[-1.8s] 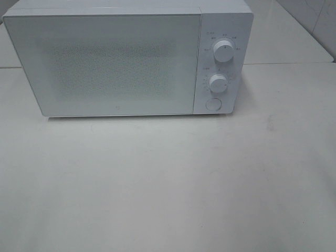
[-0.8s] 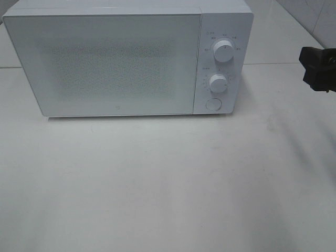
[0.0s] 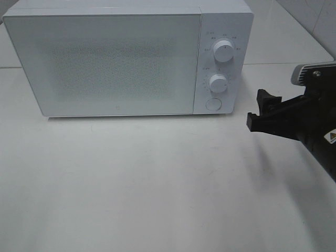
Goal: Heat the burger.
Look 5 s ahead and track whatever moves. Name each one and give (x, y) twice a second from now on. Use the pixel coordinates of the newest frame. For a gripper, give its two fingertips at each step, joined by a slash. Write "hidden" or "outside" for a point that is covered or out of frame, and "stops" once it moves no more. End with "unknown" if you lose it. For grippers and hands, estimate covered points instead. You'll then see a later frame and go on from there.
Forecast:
right gripper: (259, 97)/(262, 91) (227, 103)/(230, 98) (223, 97)/(227, 92) (228, 98)/(232, 93) (233, 110)/(235, 105) (228, 115)/(230, 110) (221, 114)/(223, 109) (216, 108)/(217, 104) (213, 103)/(213, 99) stops

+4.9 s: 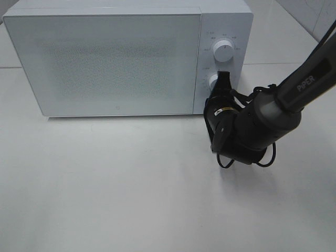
white microwave door: (109, 65) (92, 92) (77, 109) (71, 113) stops
right gripper: (212, 104)/(212, 100) (212, 104)/(212, 100) (211, 101)/(212, 97) (208, 99)/(210, 95) (193, 119)/(195, 113) (188, 140)/(188, 130) (204, 117)/(198, 97) (221, 93)/(209, 64) (221, 85)/(205, 44) (197, 99)/(182, 44) (173, 110)/(160, 45)

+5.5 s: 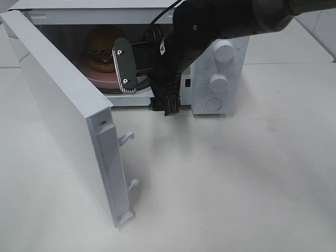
pink plate: (114, 66) (114, 66) (114, 66) (114, 66) (114, 66) (116, 67) (118, 70) (119, 74) (121, 77) (123, 81) (134, 89)
burger: (107, 49) (107, 49) (107, 49) (107, 49) (108, 49) (112, 49) (114, 52) (114, 55) (115, 57) (116, 60) (126, 67)
right gripper: (151, 107)/(143, 45) (138, 102)/(134, 53) (133, 96)/(131, 59) (130, 90)/(129, 64) (129, 86)/(129, 70) (130, 84)/(130, 76) (133, 87)/(133, 81) (137, 90)/(137, 84) (141, 93)/(141, 87) (146, 96)/(146, 90) (159, 105)/(159, 99)

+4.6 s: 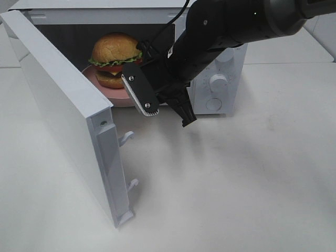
pink plate: (124, 81) (137, 90) (149, 99) (167, 106) (195, 116) (242, 135) (303, 139) (327, 120) (324, 94) hidden hidden
burger: (116, 60) (129, 68) (142, 76) (160, 80) (184, 87) (224, 101) (284, 103) (320, 94) (335, 84) hidden hidden
right gripper: (147, 96)/(147, 90) (162, 107)/(162, 101) (177, 118)/(177, 113) (199, 129)/(197, 123) (231, 152)/(226, 143) (278, 183)/(270, 170) outside outside outside outside outside

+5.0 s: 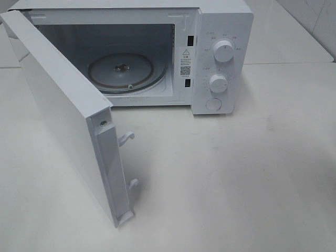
pink plate: hidden hidden hidden hidden hidden (333, 182) (331, 174) stops
right gripper: outside outside outside (334, 202)/(333, 194) (327, 204)/(328, 193) (323, 206)/(319, 189) (327, 211)/(299, 178) outside outside outside outside

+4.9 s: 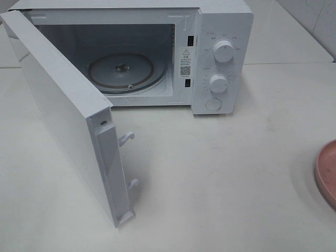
white microwave door: (71, 113) (71, 113) (71, 113) (71, 113) (71, 113) (71, 113) (79, 104) (92, 88) (105, 73) (108, 68) (108, 67)
left gripper: outside outside outside outside outside outside outside outside (114, 61)/(118, 65) (125, 61)/(129, 64) (139, 60)/(143, 64)

